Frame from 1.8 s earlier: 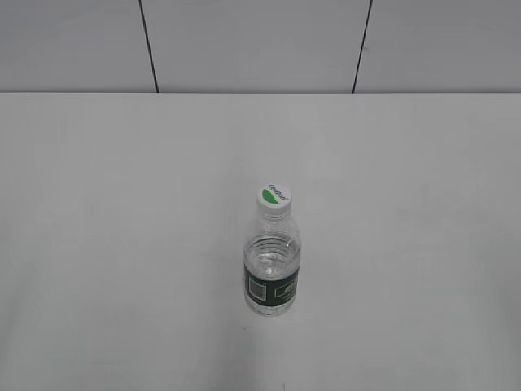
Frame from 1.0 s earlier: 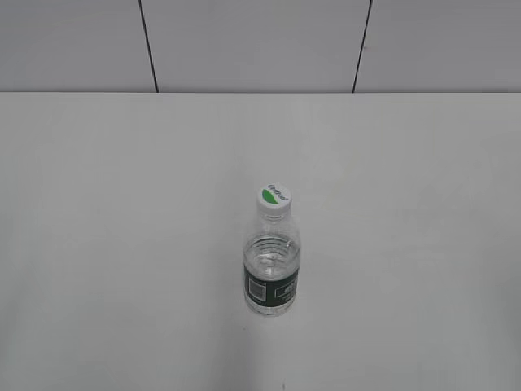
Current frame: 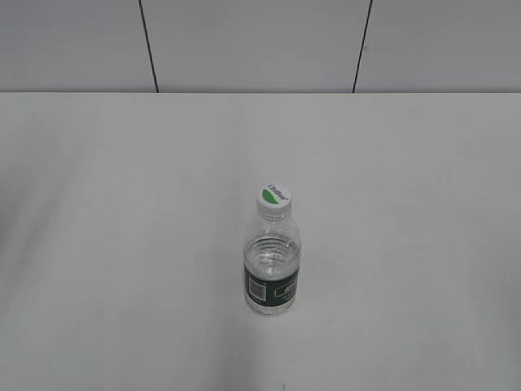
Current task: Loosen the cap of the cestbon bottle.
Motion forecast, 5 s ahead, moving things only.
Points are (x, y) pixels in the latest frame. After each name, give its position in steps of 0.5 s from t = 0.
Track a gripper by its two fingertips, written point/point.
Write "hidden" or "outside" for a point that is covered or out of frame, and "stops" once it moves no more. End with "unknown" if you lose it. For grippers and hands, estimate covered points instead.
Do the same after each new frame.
robot's left gripper: outside (43, 56)/(82, 67) (162, 150)/(181, 172) (183, 213)/(185, 248) (185, 227)/(184, 260) (188, 220)/(187, 252) (188, 223)/(188, 253) (188, 223)/(188, 253) (195, 217)/(193, 269) (239, 233)/(235, 284) (273, 229)/(274, 277)

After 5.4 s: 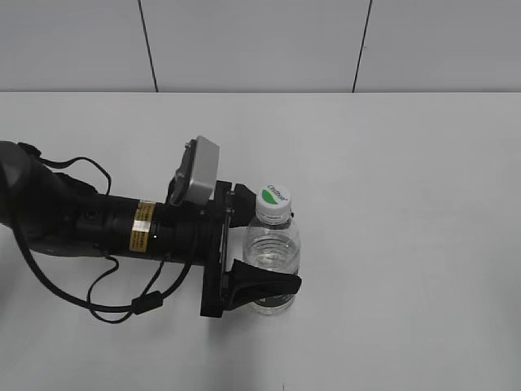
clear bottle with green label: (272, 257) (272, 256) (272, 252) (272, 241) (275, 189) (276, 179) (273, 186) (262, 180) stops
white and green bottle cap: (274, 198) (274, 196) (273, 188) (274, 178) (274, 129) (274, 121) (273, 130) (261, 126) (262, 127) stops
robot's left gripper: (295, 233)/(297, 278) (300, 228)/(304, 270) (300, 234)/(303, 264) (300, 228)/(304, 256) (304, 168)/(313, 192) (294, 163)/(307, 183) (296, 169)/(308, 189) (283, 163)/(295, 182) (284, 166)/(295, 186) stops
robot's right gripper: outside outside outside outside outside outside outside outside outside outside (516, 76)/outside

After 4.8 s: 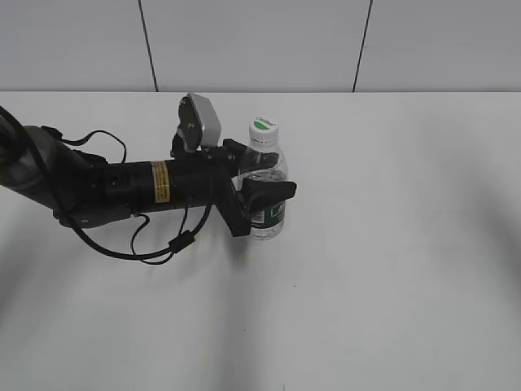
robot's right gripper: outside (391, 65)/(443, 75) (301, 94)/(349, 103) (251, 96)/(297, 104) (245, 116)/(290, 121) (241, 127)/(284, 130) (250, 132)/(278, 134) (253, 134)/(278, 134) (259, 141)/(272, 127) (267, 142)/(265, 122) (268, 142)/(262, 122)

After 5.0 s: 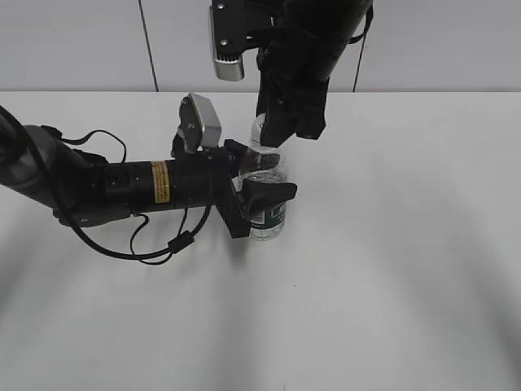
white and green bottle cap: (266, 127) (281, 110) (296, 92) (372, 106) (465, 146) (451, 189) (440, 210) (436, 209) stops
robot's left gripper: (287, 170)/(297, 191) (289, 172)/(298, 194) (289, 172)/(298, 193) (288, 171)/(298, 192) (288, 170)/(298, 191) (288, 170)/(298, 191) (287, 170)/(297, 191) (287, 170)/(297, 190) (287, 169)/(297, 189) (283, 164)/(296, 185) (278, 158)/(294, 184)
robot's right gripper: (268, 142)/(262, 122) (271, 141)/(264, 120) (286, 120)/(281, 98) (364, 77)/(381, 66) (449, 147)/(471, 145) (437, 197)/(458, 196) (429, 214)/(449, 213) (419, 208)/(457, 207) (428, 134)/(468, 133) (431, 132)/(471, 131) (431, 130)/(472, 130)

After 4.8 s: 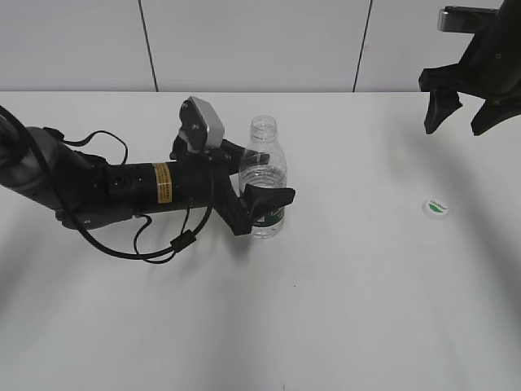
robot's left gripper: (279, 166)/(294, 191) (279, 127)/(296, 154) (269, 65)/(291, 92) (137, 1)/(177, 22) (39, 129)/(89, 133) outside/(26, 125) outside outside outside stops
robot's right gripper: (431, 132)/(471, 131) (431, 131)/(472, 130) (433, 116)/(474, 116) (438, 88)/(481, 89) (449, 66)/(492, 68) outside outside outside stops

